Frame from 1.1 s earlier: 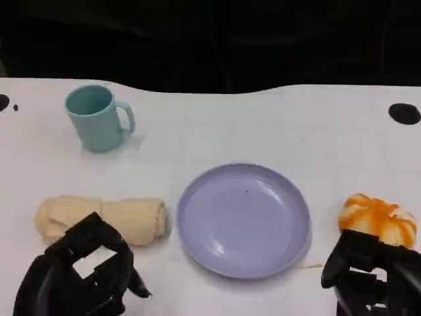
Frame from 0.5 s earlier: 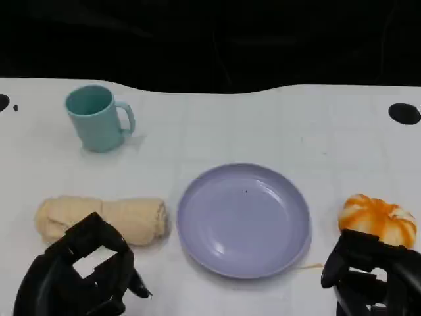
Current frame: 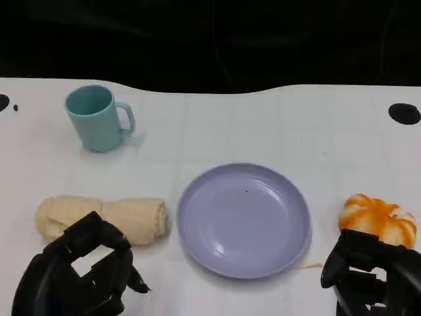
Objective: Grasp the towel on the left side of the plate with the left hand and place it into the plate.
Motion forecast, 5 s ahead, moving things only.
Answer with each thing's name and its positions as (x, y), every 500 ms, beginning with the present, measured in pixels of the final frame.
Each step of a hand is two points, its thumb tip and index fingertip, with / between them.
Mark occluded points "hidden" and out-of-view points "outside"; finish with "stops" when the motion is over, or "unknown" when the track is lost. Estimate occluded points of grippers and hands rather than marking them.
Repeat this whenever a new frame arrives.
rolled beige towel: (101, 221) (101, 221) (101, 221) (101, 221) (101, 219) (100, 212) (102, 209) (118, 183) (182, 179) (229, 193) (241, 212)
left black robot hand: (146, 290)/(127, 248) (133, 251)/(128, 196) (121, 252)/(125, 193) (108, 252)/(123, 190) (98, 249)/(120, 190) (96, 237)/(118, 197) (104, 230)/(120, 192) (124, 206)/(133, 167) (184, 203)/(196, 162) (226, 218)/(243, 175) (236, 230)/(262, 171)
right black robot hand: (342, 314)/(326, 284) (337, 315)/(320, 288) (337, 315)/(320, 288) (337, 315)/(319, 288) (336, 315)/(319, 289) (337, 315)/(320, 292) stops

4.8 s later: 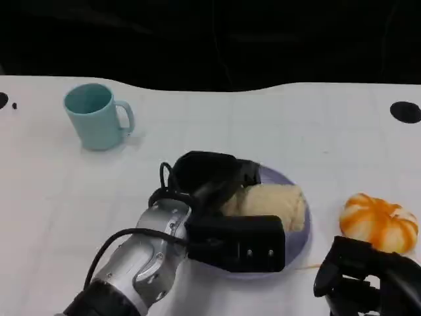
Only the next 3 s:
rolled beige towel: (241, 206) (240, 217) stops
left black robot hand: (234, 230)/(255, 184) (239, 229)/(265, 154) (231, 232)/(241, 151) (198, 267)/(201, 202) (165, 301)/(161, 252) (156, 315)/(148, 274) (160, 315)/(151, 275)

